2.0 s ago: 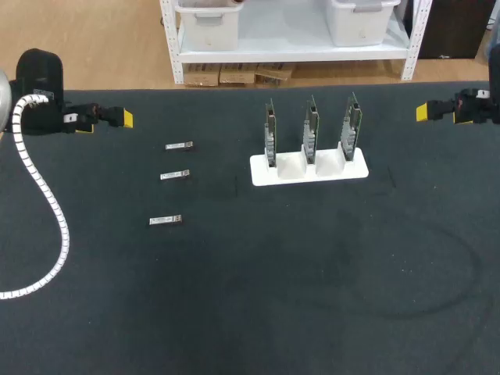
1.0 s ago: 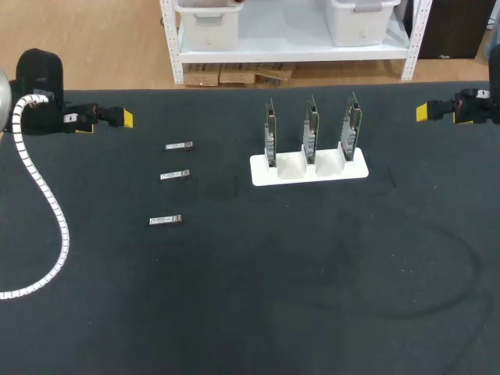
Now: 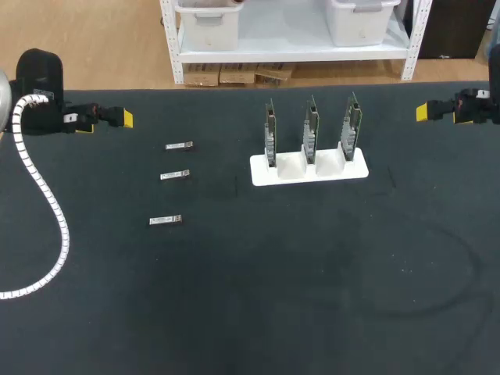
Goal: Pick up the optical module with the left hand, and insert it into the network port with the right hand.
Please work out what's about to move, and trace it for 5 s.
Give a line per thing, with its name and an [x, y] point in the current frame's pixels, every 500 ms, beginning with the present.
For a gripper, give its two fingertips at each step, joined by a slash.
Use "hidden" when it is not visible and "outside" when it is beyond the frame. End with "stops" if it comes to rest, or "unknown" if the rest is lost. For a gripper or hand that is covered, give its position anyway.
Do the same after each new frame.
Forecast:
robot's left gripper: [91, 128]/[128, 123] [90, 125]/[126, 132] [96, 117]/[119, 142] [126, 119]/[137, 150] [129, 117]/[140, 143] [141, 120]/[142, 154] [153, 122]/[152, 154] [160, 128]/[162, 158] [171, 140]/[171, 170] [170, 132]/[171, 162] [167, 130]/[169, 159]

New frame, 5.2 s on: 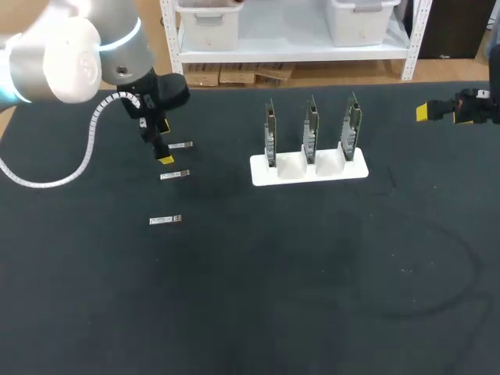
silver optical module: [179, 145] [179, 145] [179, 145] [179, 145] [179, 146] [179, 144] [176, 120] [171, 86] [178, 77] [203, 64] [217, 62]
robot's left gripper: [165, 132]/[168, 161] [166, 133]/[170, 161] [168, 134]/[172, 163] [166, 136]/[170, 165] [165, 142]/[167, 162] [165, 151]/[166, 155] [162, 126]/[163, 129] [157, 95]/[159, 98] [158, 91]/[160, 94] [194, 74]/[195, 78] [208, 79]/[209, 83]

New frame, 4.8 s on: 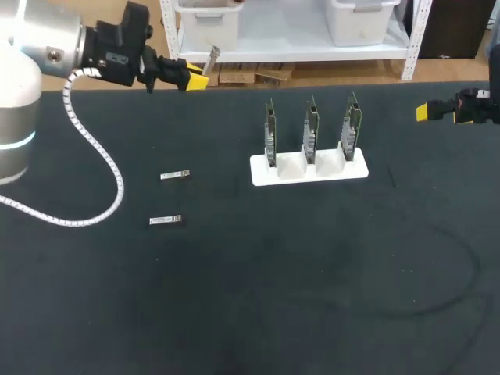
silver optical module: [211, 62] [227, 63] [243, 64] [263, 74] [271, 74] [273, 75] [275, 80] stops
robot's left gripper: [204, 78]/[205, 82] [208, 79]/[209, 83] [241, 80]/[242, 85] [259, 88]/[260, 92] [270, 90]/[271, 94] [270, 92]/[270, 96] stops

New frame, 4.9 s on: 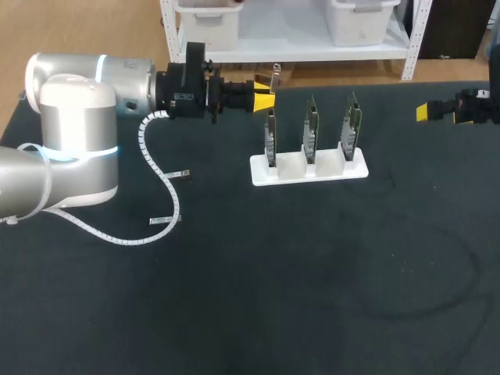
robot's right gripper: [420, 116]/[454, 119] [393, 84]/[425, 74] [376, 89]/[398, 69] [354, 80]/[365, 50] [315, 83]/[311, 49] [294, 86]/[282, 61] [296, 82]/[280, 59] [290, 83]/[277, 59] [281, 89]/[273, 63] [276, 85]/[273, 55] [276, 88]/[272, 58]

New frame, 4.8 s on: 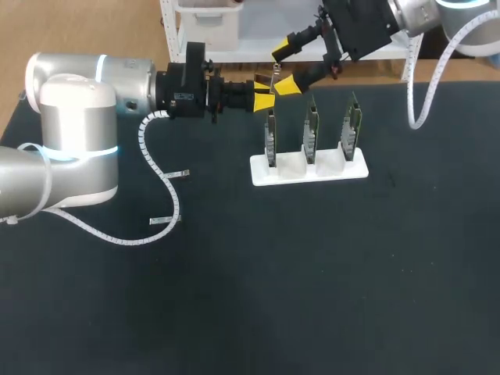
silver optical module: [275, 79] [275, 79] [274, 79] [274, 80] [277, 81] [280, 82] [280, 83] [278, 85] [275, 89] [271, 93] [270, 95]
robot's left gripper: [273, 95]/[273, 98] [273, 95]/[273, 98] [273, 95]/[273, 98] [272, 87]/[274, 106] [271, 78]/[274, 109] [263, 85]/[267, 116] [252, 93]/[257, 124] [254, 89]/[259, 119] stops
robot's right gripper: [277, 88]/[274, 58] [275, 83]/[271, 57] [273, 72]/[272, 67] [273, 72]/[272, 67] [279, 73]/[278, 68] [280, 74]/[279, 69] [280, 74]/[279, 69] [281, 76]/[279, 71] [276, 80]/[275, 75] [269, 86]/[267, 82] [270, 86]/[268, 82]

